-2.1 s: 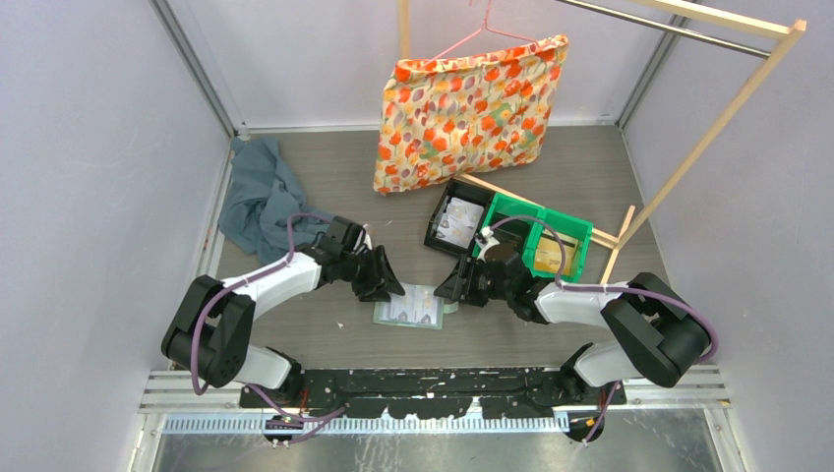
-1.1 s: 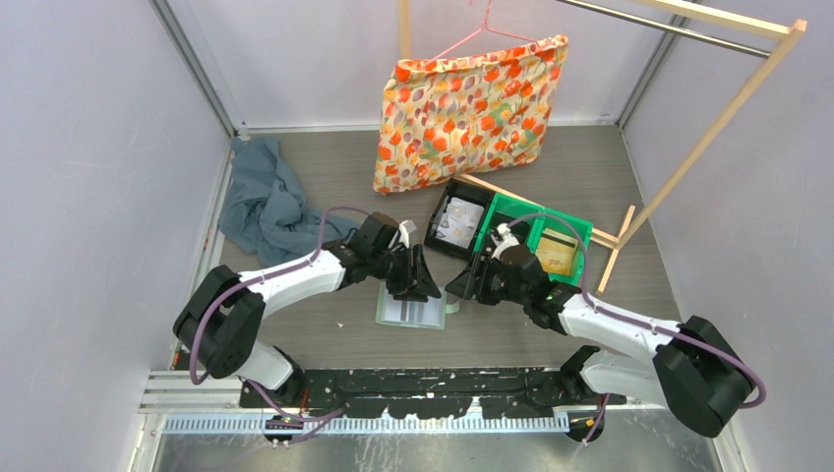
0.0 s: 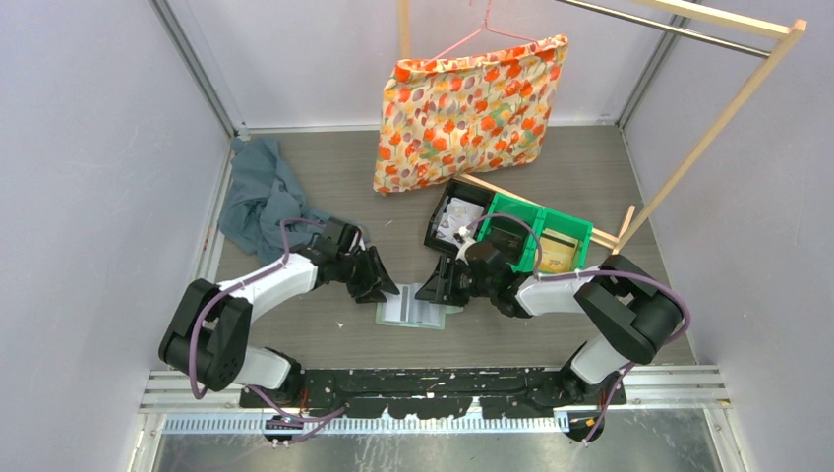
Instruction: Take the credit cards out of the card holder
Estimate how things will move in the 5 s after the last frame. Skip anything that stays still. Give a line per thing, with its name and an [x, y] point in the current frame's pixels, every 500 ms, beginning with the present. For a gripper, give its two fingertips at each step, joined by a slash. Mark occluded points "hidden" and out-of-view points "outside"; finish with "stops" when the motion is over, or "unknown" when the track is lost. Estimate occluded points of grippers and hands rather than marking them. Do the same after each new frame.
robot's left gripper: [386, 298]/[397, 291] [360, 282]/[371, 274] [368, 279]/[377, 271] [372, 282]/[381, 275] [368, 286]/[378, 278] [376, 300]/[386, 292] [377, 303]/[387, 295] [379, 302]/[389, 295] [377, 303]/[387, 295] [368, 300]/[379, 293] [367, 301]/[377, 294]
robot's right gripper: [416, 296]/[429, 299] [385, 294]/[397, 296] [405, 284]/[417, 286] [412, 300]/[426, 303] [395, 292]/[408, 293] [421, 301]/[435, 303] [413, 302]/[428, 305] [406, 299]/[419, 301] [399, 298]/[413, 300] [389, 294]/[402, 295] [384, 298]/[398, 299]

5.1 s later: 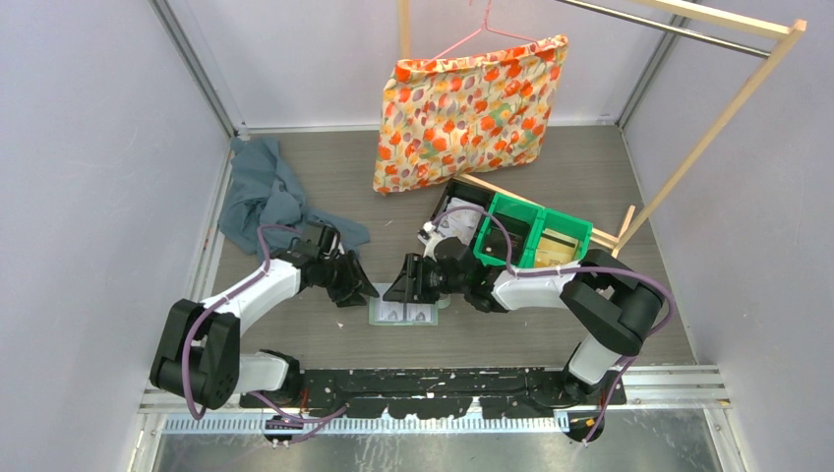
robot's left gripper: [367, 301]/[377, 294] [378, 292]/[387, 285] [382, 302]/[386, 298] [386, 303]/[387, 302] [391, 302]/[391, 302] [391, 303]/[391, 302] [376, 303]/[383, 299] [377, 303]/[385, 297] [382, 300]/[389, 295] [373, 297]/[381, 292] [371, 297]/[380, 292]
robot's right gripper: [385, 298]/[398, 299] [397, 294]/[406, 297] [403, 297]/[408, 299] [405, 297]/[408, 299] [403, 294]/[405, 296] [406, 296]/[406, 296] [414, 295]/[417, 297] [421, 296]/[427, 298] stops

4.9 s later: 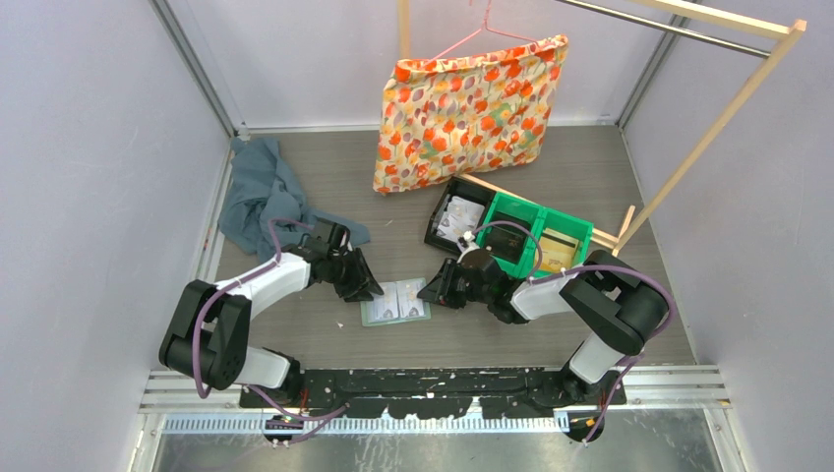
robot's left gripper: [373, 297]/[381, 292] [368, 299]/[376, 294] [375, 299]/[381, 295] [386, 295]/[391, 292] [406, 295]/[412, 292] [395, 289]/[403, 286] [378, 301]/[385, 297] [387, 297]/[395, 292] stops
robot's right gripper: [419, 295]/[424, 297] [419, 295]/[424, 297] [419, 295]/[424, 297] [419, 294]/[425, 296] [421, 294]/[426, 296] [432, 287]/[439, 288] [401, 299]/[409, 299] stops

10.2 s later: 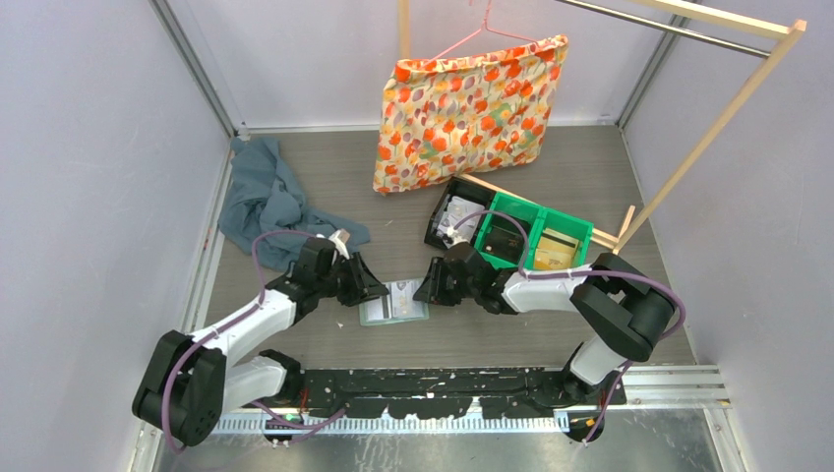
white credit card: [403, 300] [403, 300] [403, 300] [400, 300] [398, 300] [397, 300] [395, 300] [393, 301] [388, 303] stops
robot's left gripper: [379, 294]/[387, 290] [381, 298]/[393, 290] [382, 298]/[394, 290] [385, 297]/[397, 289] [387, 297]/[399, 289] [390, 298]/[393, 295] [387, 300]/[389, 299] [386, 299]/[386, 299] [381, 302]/[381, 302] [374, 306]/[374, 305] [373, 307]/[374, 306]
robot's right gripper: [415, 297]/[423, 298] [411, 292]/[418, 294] [409, 293]/[416, 295] [403, 294]/[410, 295] [400, 295]/[407, 296] stops

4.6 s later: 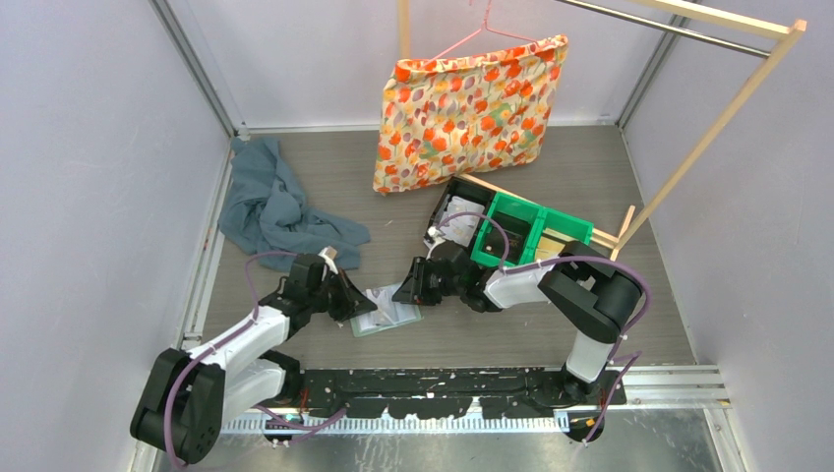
white credit card: [382, 306] [382, 306] [380, 306] [379, 306] [378, 306] [376, 307] [372, 309] [365, 304] [365, 284] [389, 267] [395, 264]
robot's left gripper: [374, 306]/[374, 306] [373, 306]/[374, 306] [375, 306]/[375, 306] [373, 308]/[375, 306] [370, 311]/[375, 306] [372, 309]/[372, 308] [366, 311]/[367, 311] [356, 309]/[356, 309] [357, 284]/[357, 284] [385, 266]/[385, 266] [388, 266]/[389, 266]
robot's right gripper: [395, 297]/[402, 299] [397, 299]/[404, 301] [391, 302]/[398, 303] [389, 301]/[395, 302] [388, 301]/[395, 302] [388, 301]/[395, 302] [388, 301]/[395, 302] [389, 300]/[395, 301] [407, 286]/[418, 288] [403, 257]/[414, 264] [402, 260]/[404, 261]

